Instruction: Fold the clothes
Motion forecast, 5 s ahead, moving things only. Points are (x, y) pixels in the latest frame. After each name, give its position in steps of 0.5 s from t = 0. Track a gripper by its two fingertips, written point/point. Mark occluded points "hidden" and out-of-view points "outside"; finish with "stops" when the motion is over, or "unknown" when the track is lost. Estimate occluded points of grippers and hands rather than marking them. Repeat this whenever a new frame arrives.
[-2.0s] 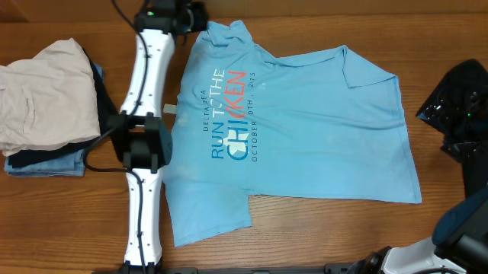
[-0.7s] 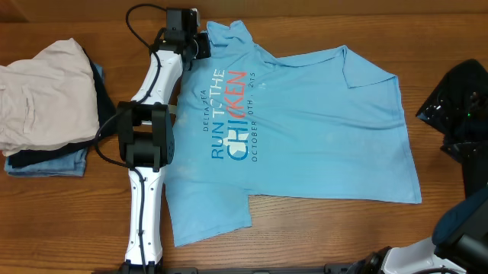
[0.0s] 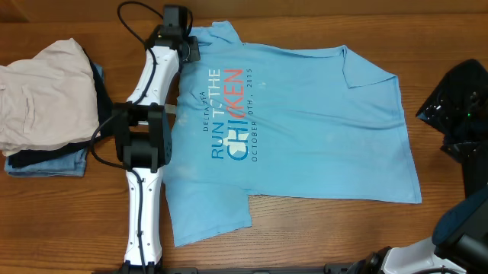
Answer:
robot's left gripper: (184, 52)/(185, 52) outside (127, 21)/(167, 3) stops
robot's right gripper: (418, 116)/(442, 146) (418, 116)/(442, 146) (418, 94)/(440, 121) (351, 69)/(382, 74) (344, 84)/(361, 94) (347, 75)/(355, 86) (347, 81)/(349, 84) (348, 57)/(348, 57) (366, 26)/(366, 26) (393, 30)/(396, 38) (407, 18)/(426, 43)

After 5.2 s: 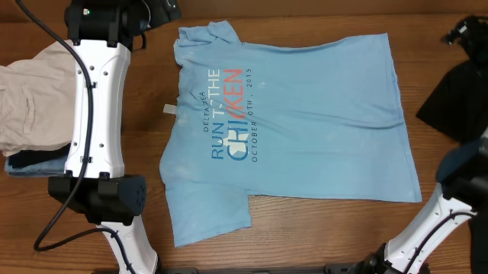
robot's left gripper: (128, 21)/(168, 3) (136, 49)/(176, 35) (162, 78)/(212, 73) (199, 112)/(223, 111) (209, 132)/(209, 132) (198, 143)/(198, 143) (184, 93)/(211, 89) (188, 93)/(220, 90) (186, 95)/(219, 92) (176, 86)/(214, 82) (173, 88)/(212, 83)
robot's right gripper: (442, 37)/(465, 66) (475, 65)/outside (417, 137)/(418, 138) (387, 141)/(387, 141) (383, 148)/(383, 148) (384, 160)/(384, 160) (402, 135)/(414, 146) (383, 149)/(383, 149) (387, 162)/(387, 162) (435, 161)/(443, 175) (410, 190)/(416, 207)

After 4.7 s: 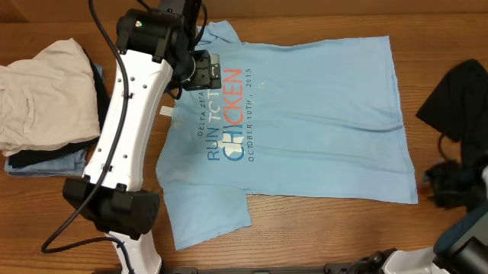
light blue printed T-shirt: (280, 127) (280, 127) (280, 127) (280, 127) (280, 127) (280, 125) (281, 123) (282, 109) (282, 97) stops
robot's left gripper: (175, 87)/(214, 82) (160, 96)/(199, 88) (154, 122)/(192, 111) (165, 213)/(198, 199) (179, 251)/(201, 237) (193, 245)/(193, 245) (187, 197)/(187, 197) (182, 146)/(182, 146) (179, 127)/(179, 127) (177, 95)/(178, 95) (184, 104)/(184, 104)
robot's right gripper: (422, 181)/(429, 197) (414, 195)/(415, 199) (409, 195)/(411, 201) (408, 195)/(409, 199) (408, 194)/(409, 199) (408, 197)/(408, 197) (399, 180)/(399, 180) (413, 144)/(413, 144) (409, 103)/(409, 103) (405, 104)/(405, 104) (411, 103)/(411, 103)

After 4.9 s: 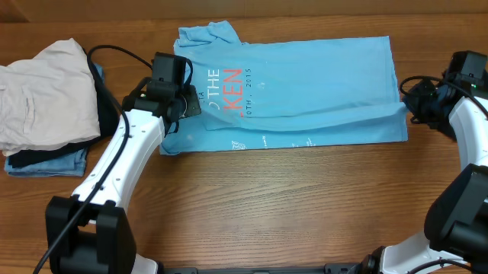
robot's right gripper: (409, 105)/(409, 105) (409, 101)/(409, 101) (399, 93)/(405, 100) (389, 76)/(395, 81) (303, 114)/(303, 114) (288, 133)/(288, 133) (285, 131)/(285, 131) (285, 132)/(286, 132) (285, 132)/(285, 132) (281, 108)/(282, 108) (279, 118)/(279, 118)

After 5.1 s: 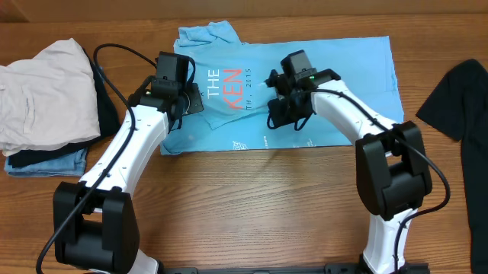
robot's left gripper: (186, 99)/(187, 99) (186, 99)/(187, 98) (186, 99)/(188, 98) (185, 99)/(189, 98) (189, 90)/(193, 89) (156, 52)/(177, 48) (90, 91)/(124, 71) stops
robot's right gripper: (273, 120)/(273, 120) (264, 119)/(264, 119) (261, 114)/(261, 114) (259, 108)/(259, 108) (259, 108)/(259, 108) (248, 109)/(253, 107) (222, 125)/(231, 112) (213, 132)/(222, 118) (217, 121)/(217, 121) (230, 79)/(230, 79) (237, 73)/(243, 68)

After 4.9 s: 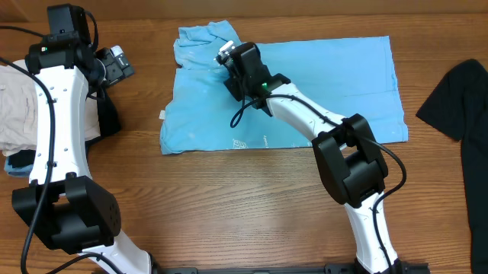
robot's left gripper: (90, 91)/(125, 70) (90, 91)/(125, 71) (88, 76)/(123, 55) (186, 130)/(206, 125) (158, 155)/(175, 144) (139, 149)/(143, 148) (120, 138)/(147, 131) (156, 116)/(174, 109) (176, 19)/(187, 15) (193, 13)/(210, 6) (187, 83)/(187, 83)
robot's right gripper: (237, 74)/(237, 74) (283, 69)/(309, 64) (443, 80)/(484, 101) (444, 80)/(485, 101) (444, 80)/(485, 101) (444, 80)/(485, 101) (444, 80)/(485, 101) (444, 80)/(485, 101) (442, 50)/(480, 72) (385, 19)/(421, 27) (379, 101)/(379, 101)

